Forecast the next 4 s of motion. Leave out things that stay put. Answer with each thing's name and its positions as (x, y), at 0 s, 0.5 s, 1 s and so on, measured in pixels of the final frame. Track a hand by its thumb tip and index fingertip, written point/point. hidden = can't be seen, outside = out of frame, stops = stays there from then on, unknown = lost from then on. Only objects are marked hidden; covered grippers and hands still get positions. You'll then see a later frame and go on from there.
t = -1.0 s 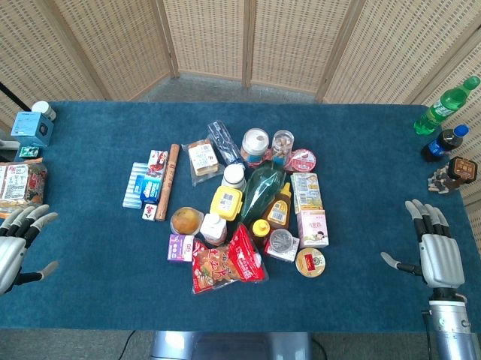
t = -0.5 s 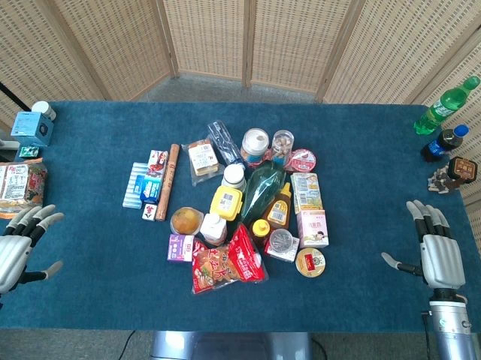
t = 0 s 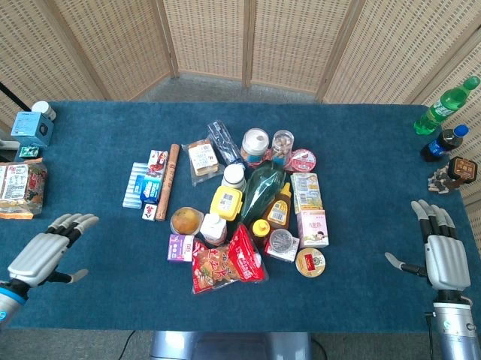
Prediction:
small purple and white box: (180, 248) (180, 248) (180, 248) (180, 248) (180, 248) (180, 248) (180, 248) (179, 252) (169, 241)
left robot hand: (87, 272)/(98, 219) (123, 274)/(143, 225) (149, 274)/(172, 228) (162, 270)/(183, 225) (167, 265)/(187, 220) (170, 271)/(192, 227) (172, 273)/(194, 232) (170, 271)/(189, 237) (161, 259)/(177, 225)
right robot hand: (386, 254)/(413, 202) (392, 255)/(422, 203) (399, 256)/(430, 205) (403, 257)/(436, 207) (406, 259)/(439, 209) (410, 260)/(445, 210) (414, 260)/(451, 212) (420, 261)/(459, 213) (418, 261)/(458, 213)

